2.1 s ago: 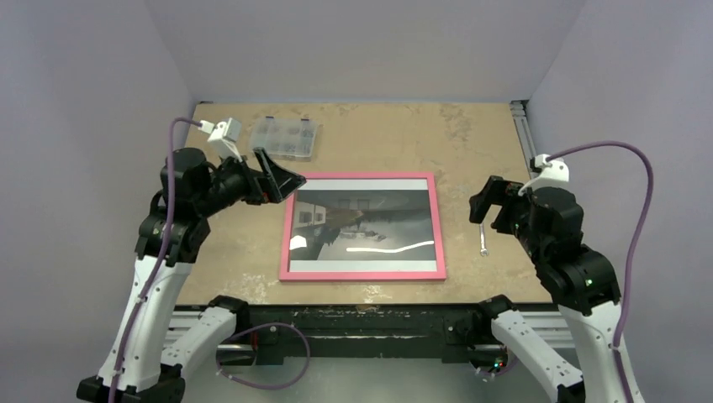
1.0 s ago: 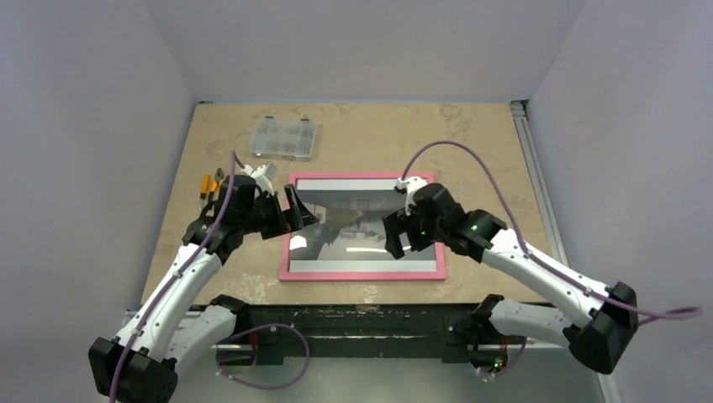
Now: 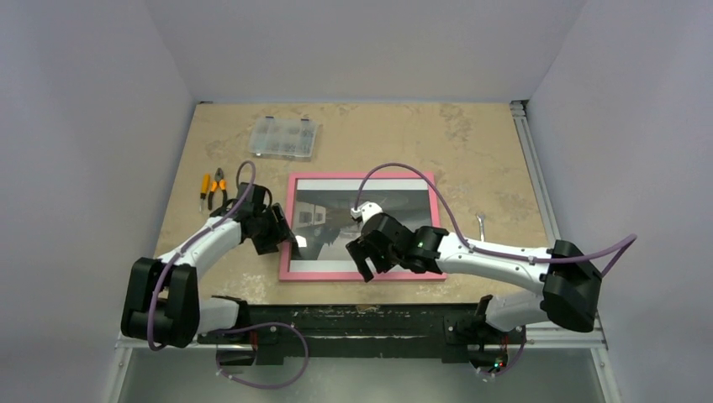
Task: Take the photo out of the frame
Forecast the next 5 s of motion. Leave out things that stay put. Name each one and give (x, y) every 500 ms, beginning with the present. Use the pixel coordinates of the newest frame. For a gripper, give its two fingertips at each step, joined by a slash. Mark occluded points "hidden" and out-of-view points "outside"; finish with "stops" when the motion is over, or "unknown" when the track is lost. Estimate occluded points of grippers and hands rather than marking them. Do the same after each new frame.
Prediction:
pink picture frame with brown backing: (362, 226) (367, 224) (362, 227) (360, 226) (358, 224) (358, 220) (370, 219) (367, 212) (353, 204) (351, 200) (392, 215)
robot's left gripper: (279, 248)/(295, 240) (289, 244)/(296, 242) (283, 251)/(290, 248) (281, 247)/(288, 244) (280, 247)/(286, 245) (280, 241)/(286, 238) (258, 213)/(283, 204) (199, 190)/(225, 183) (176, 195)/(203, 186) (182, 194)/(209, 186) (214, 202)/(239, 196)
robot's right gripper: (360, 269)/(384, 252) (361, 273)/(384, 257) (354, 286)/(376, 265) (336, 289)/(350, 260) (340, 276)/(346, 255) (342, 267)/(344, 260) (345, 255)/(346, 249) (345, 238)/(348, 231) (319, 204)/(325, 197) (372, 136)/(380, 134) (425, 160)/(431, 162)

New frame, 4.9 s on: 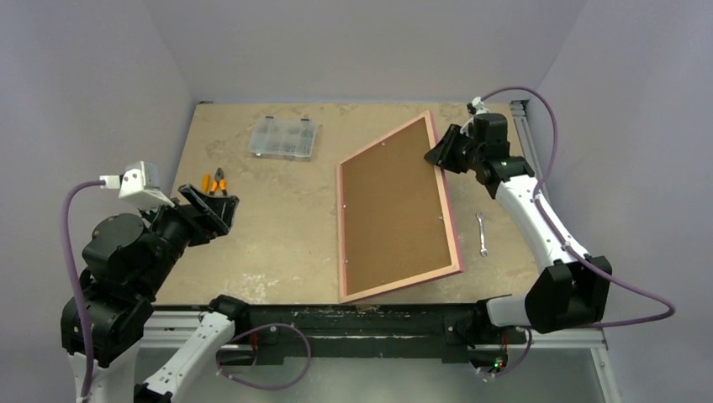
pink picture frame with brown backing: (394, 214) (371, 224) (352, 226) (342, 224) (333, 223) (325, 221) (320, 220) stops
robot's left gripper: (211, 202)/(236, 195) (251, 216)/(274, 210) (262, 227)/(283, 220) (263, 225)/(284, 219) (262, 225)/(284, 219) (267, 231)/(288, 225) (270, 238)/(290, 231) (276, 245)/(299, 235) (252, 227)/(275, 202) (199, 191)/(228, 173) (183, 194)/(207, 187)
robot's right gripper: (426, 158)/(432, 160) (417, 183)/(421, 185) (398, 191)/(403, 193) (393, 192)/(397, 196) (381, 178)/(386, 182) (374, 194)/(379, 197) (370, 192)/(375, 195) (374, 198)/(393, 200) (373, 243)/(390, 239) (370, 246)/(384, 240) (376, 253)/(390, 245)

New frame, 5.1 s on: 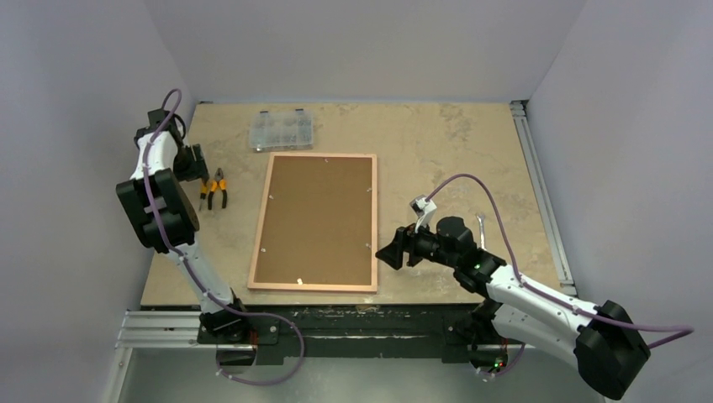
orange-handled screwdriver: (204, 190) (204, 190) (204, 190) (202, 189) (199, 183) (212, 182) (299, 184) (349, 220) (352, 234) stops
robot's left gripper: (182, 192)/(204, 186) (185, 195)/(203, 191) (195, 195)/(207, 193) (201, 196)/(204, 195) (185, 184)/(189, 183) (209, 184)/(213, 182) (295, 194)/(298, 194) (346, 228)/(348, 230) (352, 240)/(353, 243) stops
robot's right gripper: (376, 254)/(390, 245) (377, 254)/(391, 245) (379, 256)/(393, 248) (382, 256)/(397, 248) (383, 258)/(398, 250) (380, 253)/(396, 247) (373, 247)/(392, 242) (362, 224)/(375, 219) (361, 221)/(369, 219) (356, 221)/(364, 223) (350, 230)/(352, 231)

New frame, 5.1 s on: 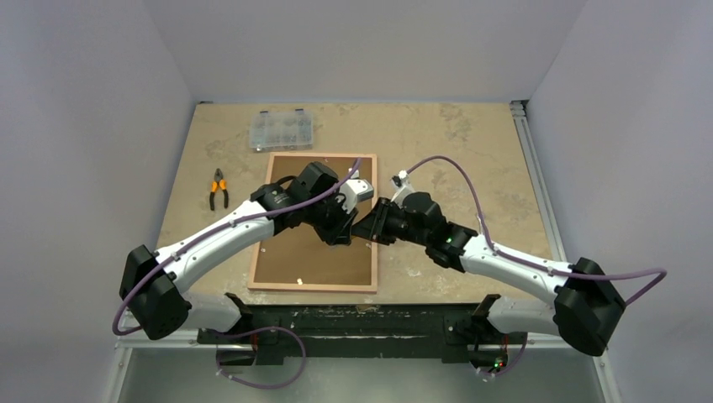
orange-handled screwdriver: (354, 236) (372, 239) (377, 234) (373, 228) (369, 232) (369, 235) (374, 228) (370, 194) (368, 179) stops
robot's left gripper: (347, 238)/(349, 241) (333, 218)/(354, 240) (307, 243)/(334, 249) (321, 255)/(342, 263) (325, 267)/(344, 273) (331, 268)/(347, 270) (326, 267)/(344, 270) (328, 280)/(344, 284) stops
robot's right gripper: (350, 230)/(353, 231) (370, 235)/(374, 236) (376, 225)/(380, 224) (371, 221)/(375, 219) (366, 228)/(370, 226) (365, 242)/(369, 240) (374, 219)/(378, 218) (370, 179)/(374, 178) (370, 174)/(374, 173) stops

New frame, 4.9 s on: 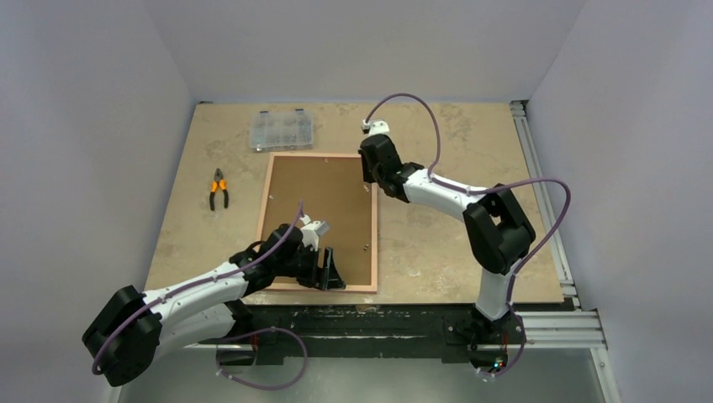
pink picture frame with brown backing: (319, 220) (319, 220) (319, 220) (319, 220) (320, 220) (329, 220) (350, 222) (359, 226) stops
orange-handled screwdriver: (368, 178) (374, 180) (392, 218) (402, 230) (408, 239) (411, 243) (415, 247) (410, 251) (395, 252) (338, 240) (298, 235)
robot's left gripper: (329, 281)/(344, 285) (322, 280)/(342, 284) (299, 284)/(327, 273) (300, 308)/(318, 285) (305, 296)/(314, 280) (304, 287)/(309, 281) (296, 273)/(303, 270) (292, 256)/(294, 256) (281, 245)/(296, 242) (266, 238)/(280, 226) (277, 246)/(283, 240)
robot's right gripper: (366, 169)/(370, 169) (370, 172)/(374, 171) (392, 214)/(396, 214) (404, 220)/(408, 220) (410, 231)/(414, 231) (413, 233)/(416, 233) (416, 238)/(420, 238) (412, 242)/(416, 242) (393, 244)/(397, 243) (330, 237)/(334, 235) (292, 228)/(296, 226)

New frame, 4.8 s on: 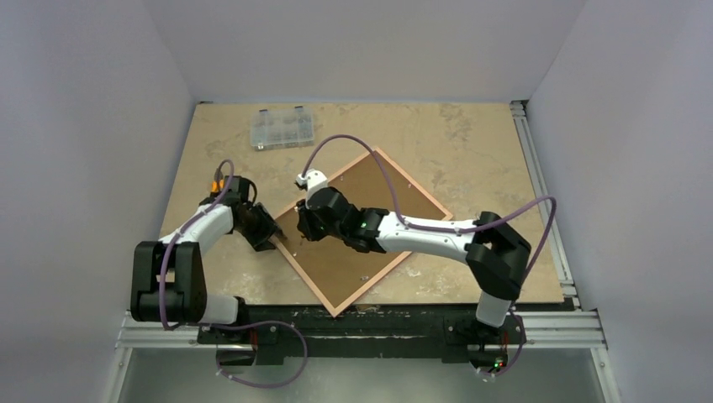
orange-handled screwdriver: (303, 233) (291, 238) (290, 240) (290, 242) hidden hidden hidden hidden hidden (335, 241) (349, 258)
robot's left gripper: (275, 246)/(284, 237) (278, 245)/(282, 241) (277, 245)/(281, 241) (277, 245)/(281, 241) (277, 245)/(281, 241) (277, 245)/(281, 241) (277, 245)/(281, 241) (277, 245)/(282, 241) (278, 245)/(282, 241) (299, 232)/(311, 224) (330, 243)/(338, 260)
robot's right gripper: (300, 226)/(304, 223) (285, 230)/(289, 228) (286, 237)/(290, 235) (288, 241)/(292, 238) (294, 243)/(297, 240) (293, 247)/(296, 244) (292, 248)/(295, 245) (298, 253)/(302, 250) (305, 256)/(308, 253) (340, 241)/(344, 239) (352, 262)/(353, 260)

